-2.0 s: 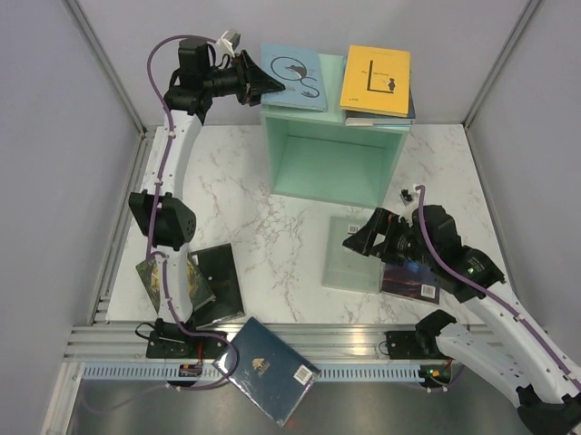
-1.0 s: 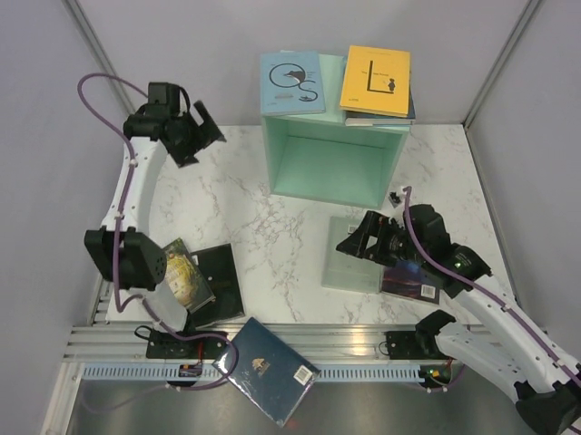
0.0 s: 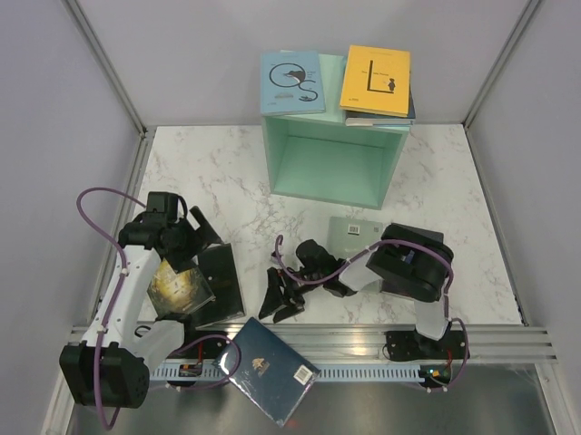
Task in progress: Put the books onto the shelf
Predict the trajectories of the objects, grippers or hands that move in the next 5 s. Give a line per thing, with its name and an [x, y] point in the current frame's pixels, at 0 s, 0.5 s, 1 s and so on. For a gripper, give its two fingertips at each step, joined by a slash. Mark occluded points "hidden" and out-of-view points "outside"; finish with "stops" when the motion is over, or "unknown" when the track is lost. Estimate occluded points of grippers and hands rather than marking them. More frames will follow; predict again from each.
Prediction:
navy book with tree emblem: [267, 371] [267, 371] [262, 375] [268, 329] [274, 281] [279, 234] [277, 215] [274, 199] [272, 191] [274, 142] [280, 67]
black book: [212, 285] [212, 285] [212, 285] [212, 278] [211, 272] [211, 266] stops
robot's left gripper: [196, 263]/[221, 242] [197, 263]/[221, 242] [197, 264]/[221, 243] [197, 262]/[221, 241] [208, 245]/[231, 226] [225, 235]/[242, 225] [239, 231]/[247, 224] [247, 218]/[245, 213] [257, 217]/[256, 217] [254, 169]/[255, 167] [266, 72]/[267, 68]
robot's right gripper: [260, 318]/[274, 321] [255, 332]/[266, 335] [261, 340]/[261, 340] [275, 319]/[275, 319] [289, 261]/[289, 261] [299, 203]/[299, 203] [306, 179]/[306, 179] [305, 170]/[305, 170] [302, 165]/[302, 165] [320, 136]/[322, 151] [361, 129]/[358, 142]

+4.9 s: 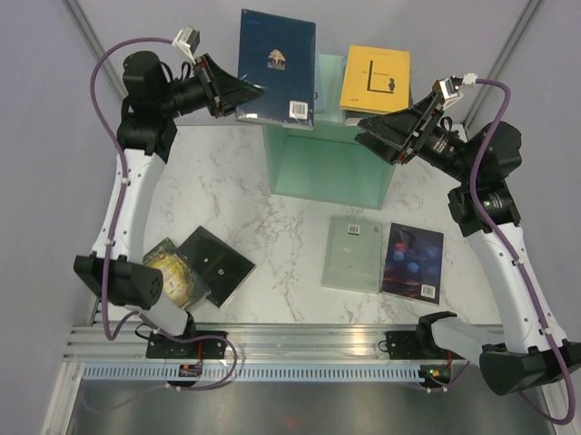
navy book with tree emblem: [277, 70] [288, 61] [287, 67] [286, 73] stops
green and gold book: [169, 280] [169, 280] [169, 280] [169, 280] [169, 280] [169, 280] [169, 280] [169, 280] [167, 280] [164, 283] [189, 271]
robot's left gripper: [261, 94]/[262, 90] [276, 77]/[277, 72] [276, 85]/[279, 70] [267, 95]/[274, 74] [227, 98]/[241, 79] [193, 140]/[216, 118] [144, 245]/[163, 217] [135, 284]/[147, 254] [131, 295]/[143, 267] [128, 286]/[139, 259] [129, 283]/[141, 255]
robot's right gripper: [361, 121]/[358, 134] [359, 137]/[357, 151] [358, 144]/[357, 159] [360, 151]/[359, 166] [359, 158]/[361, 173] [348, 182]/[356, 190] [272, 252]/[289, 255] [212, 248]/[230, 250] [188, 263]/[206, 263] [173, 274]/[186, 275] [180, 287]/[181, 288]

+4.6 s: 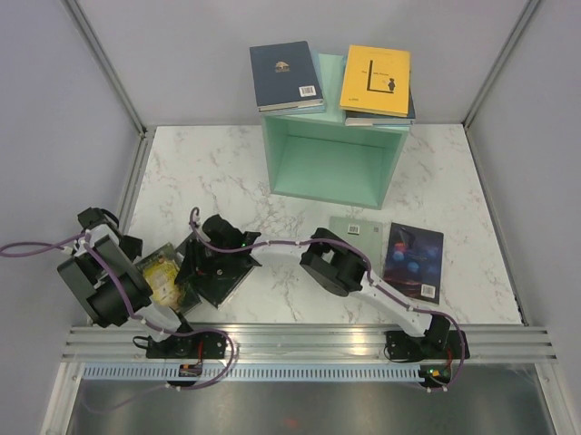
green and gold book: [163, 284] [199, 266] [234, 248] [287, 215] [297, 191] [293, 183] [296, 184] [298, 185] [299, 185] [300, 183] [301, 174]
robot's left gripper: [128, 286]/[139, 259] [134, 279]/[145, 250] [149, 237]/[165, 209] [219, 220]/[242, 203] [232, 232]/[255, 217] [233, 236]/[256, 221] [234, 239]/[257, 224] [232, 242]/[256, 229] [233, 246]/[256, 232] stops
robot's right gripper: [177, 283]/[183, 284] [186, 286]/[188, 287] [246, 247]/[248, 248] [301, 218]/[303, 219] [305, 193]/[307, 195] [305, 175]/[316, 186] [313, 187]/[328, 201] [318, 207]/[335, 219] [314, 232]/[314, 232] [302, 234]/[302, 234] [296, 213]/[296, 213]

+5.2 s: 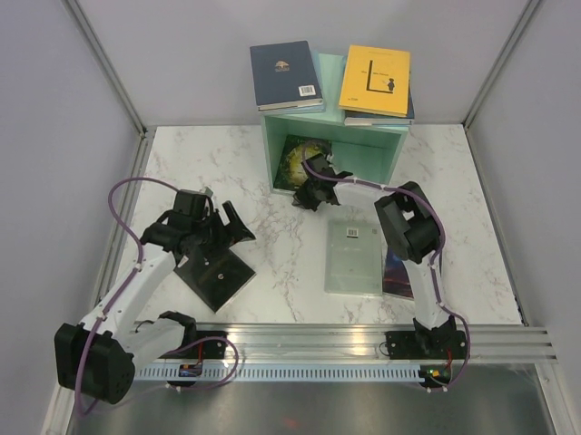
black book: [211, 269] [211, 269] [211, 269] [214, 269] [216, 268] [218, 268] [220, 267] [223, 267] [225, 267] [226, 269] [238, 278]
robot's left gripper: [230, 251]/[253, 237] [205, 256]/[234, 243] [163, 278]/[187, 255] [175, 277]/[199, 260] [215, 256]/[241, 243] [166, 259]/[189, 237] [175, 269]/[197, 253] [200, 248]/[226, 236] [203, 241]/[224, 222] [178, 260]/[197, 239] [213, 255]/[233, 238]
robot's right gripper: [296, 203]/[296, 203] [292, 210]/[295, 212] [256, 236]/[272, 245] [250, 235]/[267, 243] [260, 240]/[275, 247] [260, 239]/[276, 247] [259, 238]/[275, 246] [267, 242]/[282, 249] [275, 246]/[292, 253] stops

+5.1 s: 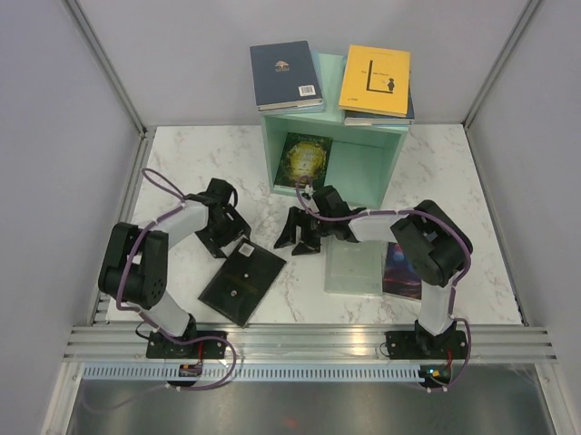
black book: [242, 281] [243, 289] [241, 291] [249, 290] [273, 269] [307, 235] [307, 220] [304, 200] [305, 188] [304, 180] [299, 173]
robot's left gripper: [227, 256]/[248, 239] [222, 259]/[244, 242] [221, 268]/[243, 251] [235, 269]/[254, 252] [240, 264]/[261, 247] [253, 254]/[268, 236] [271, 249]/[285, 229] [288, 197]/[289, 193] [285, 191]/[287, 186] [287, 183]/[289, 178] [270, 213]/[282, 197]
robot's right gripper: [276, 247]/[293, 253] [296, 267]/[312, 275] [258, 292]/[274, 300] [245, 282]/[254, 291] [274, 269]/[277, 271] [314, 230]/[316, 232] [302, 214]/[303, 217] [306, 191]/[305, 195] [298, 185]/[299, 208] [302, 192]/[303, 196] [302, 183]/[303, 186]

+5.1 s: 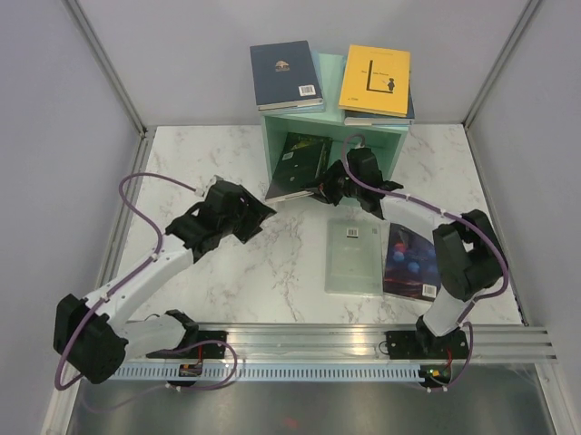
black book: [297, 170] [299, 169] [300, 159] stops
pale gray-green book: [354, 257] [354, 257] [354, 257] [354, 257] [354, 257] [354, 257] [346, 256] [325, 253] [308, 246] [310, 234] [316, 228]
robot's left gripper: [261, 227]/[274, 211] [241, 246]/[254, 232] [234, 258]/[248, 244] [234, 263]/[252, 247] [263, 280]/[288, 266] [315, 266]/[338, 254] [337, 270]/[356, 257] [340, 266]/[345, 262] [304, 252]/[309, 247] [311, 241]/[314, 236] [320, 241]/[323, 235]
robot's right gripper: [303, 188]/[305, 191] [305, 192]/[307, 194] [305, 181]/[308, 185] [309, 198]/[323, 217] [343, 216]/[366, 227] [361, 253]/[386, 263] [352, 250]/[369, 258] [349, 253]/[368, 264] [342, 251]/[359, 268] [335, 231]/[342, 252] [334, 233]/[338, 246]

